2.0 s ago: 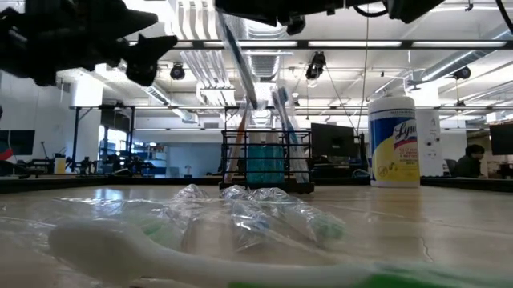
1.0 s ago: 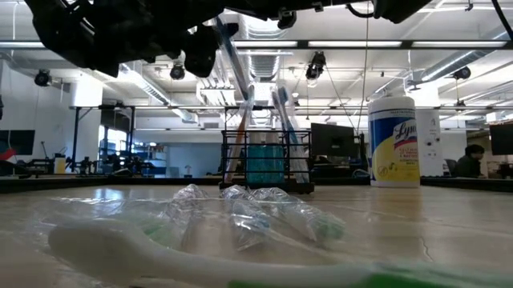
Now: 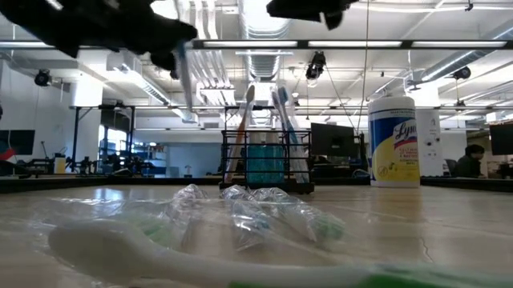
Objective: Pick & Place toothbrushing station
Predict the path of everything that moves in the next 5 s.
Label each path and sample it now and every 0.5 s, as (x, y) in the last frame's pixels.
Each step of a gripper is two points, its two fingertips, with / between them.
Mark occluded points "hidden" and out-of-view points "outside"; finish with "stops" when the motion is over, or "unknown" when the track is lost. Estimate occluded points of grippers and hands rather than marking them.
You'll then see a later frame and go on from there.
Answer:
wrapped blue toothbrush: (181, 52) (135, 48) (119, 64) (119, 65) (134, 28) (187, 29) (231, 60) (233, 87) (236, 114) (237, 130) (237, 130)
robot's left gripper: (196, 27)/(195, 26) (138, 36)/(136, 35) (127, 54)/(126, 53) (128, 63)/(127, 62) (137, 23)/(136, 21) (212, 8)/(212, 6) (248, 54)/(248, 53) (254, 87)/(254, 86) (258, 115)/(258, 115) (247, 124)/(247, 124) (248, 121)/(247, 119)
robot's right gripper: (267, 8)/(269, 11) (346, 26)/(346, 26) (380, 47)/(380, 47) (389, 29)/(389, 29) (395, 42)/(395, 42) stops

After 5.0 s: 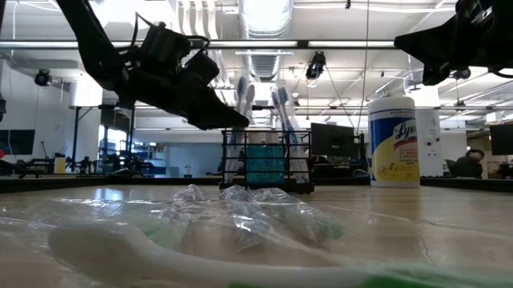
robot's left gripper: (248, 121)/(247, 119) (242, 92)/(239, 84) (183, 47)/(179, 40) (149, 72)/(149, 72) (136, 81)/(135, 80) (130, 87)/(129, 87) stops
robot's right gripper: (394, 41)/(394, 41) (394, 41)/(394, 41) (394, 44)/(394, 44) (394, 43)/(394, 43) (393, 45)/(393, 45) (391, 48)/(391, 48) (391, 56)/(391, 56) (385, 60)/(385, 60) (335, 69)/(335, 69) (277, 105)/(279, 107) (273, 165)/(299, 166)

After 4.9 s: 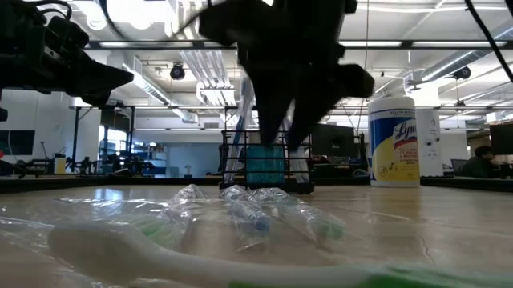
wrapped green toothbrush: (298, 214) (301, 214) (318, 214) (324, 217) (335, 215) (338, 183) (327, 72) (355, 5) (405, 17) (433, 32) (437, 39)
wrapped light blue toothbrush: (247, 214) (247, 214) (261, 210) (262, 210) (258, 211) (249, 212) stops
robot's right gripper: (268, 145)/(290, 150) (257, 197)/(287, 193) (285, 198)/(305, 192) (292, 190)/(315, 186) (300, 220)/(317, 212) (311, 215)/(312, 214) (284, 59)/(285, 60) outside outside (441, 5)/(440, 6) (440, 18)/(439, 19)

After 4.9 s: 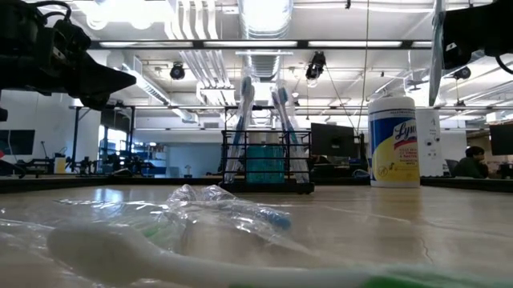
wrapped green toothbrush: (438, 40) (437, 34) (398, 17) (356, 7) (308, 32) (297, 77) (292, 113) (290, 127) (293, 125) stops
robot's right gripper: (440, 17)/(439, 18) (439, 13)/(438, 14) outside outside (309, 15)/(309, 16) (296, 64)/(296, 64) (288, 101)/(289, 101) (287, 115)/(287, 116) (289, 106)/(291, 111) (293, 79)/(296, 86) (283, 85)/(288, 91)

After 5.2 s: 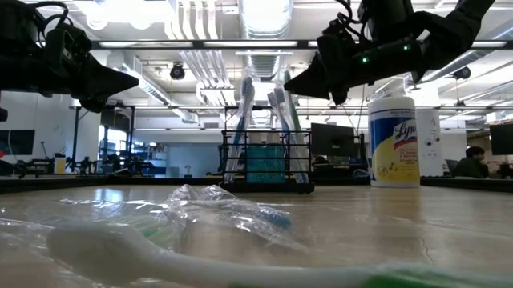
robot's left gripper: (135, 88)/(135, 88) (135, 89)/(135, 89) (135, 91)/(135, 90) (135, 91)/(135, 90) (135, 91)/(135, 90) (135, 91)/(135, 91) (133, 88)/(133, 88) (133, 88)/(132, 88) (138, 57)/(138, 57) (151, 29)/(151, 29) (171, 70)/(171, 70)
robot's right gripper: (284, 87)/(287, 90) (288, 90)/(288, 90) (305, 98)/(305, 98) (306, 115)/(306, 115) (304, 128)/(306, 129) (311, 87)/(316, 93) (366, 20)/(364, 23) (388, 22)/(388, 22) (389, 31)/(389, 31) (391, 46)/(391, 47) (390, 43)/(390, 43)

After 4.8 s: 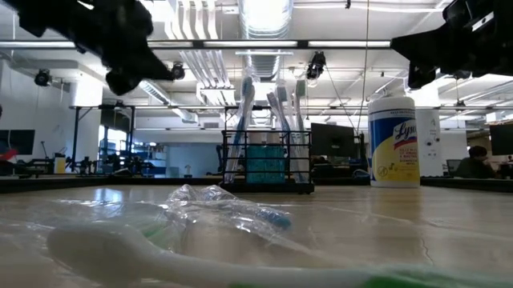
wrapped purple toothbrush: (180, 208) (180, 208) (180, 208) (180, 208) (140, 208) (100, 209) (129, 138) (153, 55) (150, 56) (136, 66) (134, 71)
wrapped light blue toothbrush: (245, 211) (245, 211) (245, 211) (245, 211) (248, 210) (250, 210) (256, 209) stops
robot's left gripper: (172, 68)/(172, 67) (169, 78)/(170, 73) (188, 105)/(205, 63) (166, 173)/(200, 145) (169, 204)/(201, 195) (144, 206)/(154, 210) (187, 161)/(188, 161) outside (154, 43)/(153, 42) (138, 47)/(137, 45) (137, 63)/(136, 62)
robot's right gripper: (391, 43)/(391, 43) (390, 44)/(390, 44) (390, 47)/(390, 47) (390, 54)/(390, 54) (390, 54)/(390, 54) (390, 53)/(390, 53) (390, 53)/(390, 53) (390, 55)/(390, 56) (390, 55)/(390, 55) (390, 46)/(390, 46) (391, 43)/(391, 43)

